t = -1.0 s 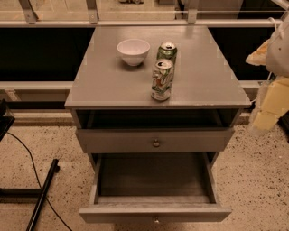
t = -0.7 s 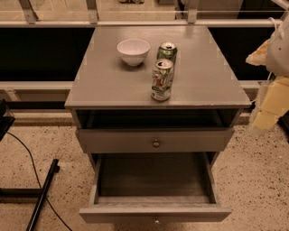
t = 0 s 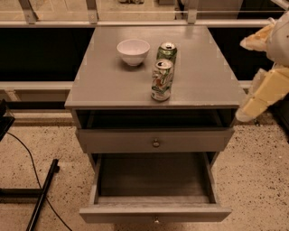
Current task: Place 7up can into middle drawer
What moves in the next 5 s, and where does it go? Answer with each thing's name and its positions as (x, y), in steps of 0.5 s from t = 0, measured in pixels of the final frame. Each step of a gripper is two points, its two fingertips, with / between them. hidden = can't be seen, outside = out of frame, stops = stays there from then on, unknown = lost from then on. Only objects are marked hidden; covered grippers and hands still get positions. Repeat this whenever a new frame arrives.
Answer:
silver and green 7up can: (162, 80) (162, 80) (162, 80) (162, 80) (162, 80) (162, 80) (162, 80) (161, 81) (157, 83) (158, 81) (157, 93)
robot gripper with yellow fingers: (239, 117)/(242, 44) (200, 93)/(213, 26) (175, 90)/(191, 32) (158, 91)/(177, 42) (152, 91)/(170, 46) (150, 92)/(168, 48) (148, 94)/(166, 51) (147, 91)/(162, 55) (147, 80)/(154, 61) (149, 79)/(155, 58) (149, 93)/(153, 69)

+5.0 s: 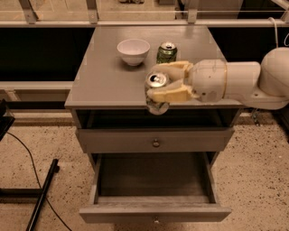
silver and green 7up can: (157, 93) (146, 122) (141, 131) (149, 143) (167, 162) (169, 164) (170, 166) (181, 177) (191, 187) stops
robot gripper with yellow fingers: (149, 93)/(153, 69) (138, 127)/(140, 102) (134, 135)/(135, 112) (142, 148)/(143, 125) (162, 170)/(163, 146) (163, 173)/(164, 149) (164, 175)/(165, 152) (176, 185)/(177, 163) (186, 193)/(187, 173) (189, 194)/(191, 175) (189, 194)/(191, 175)

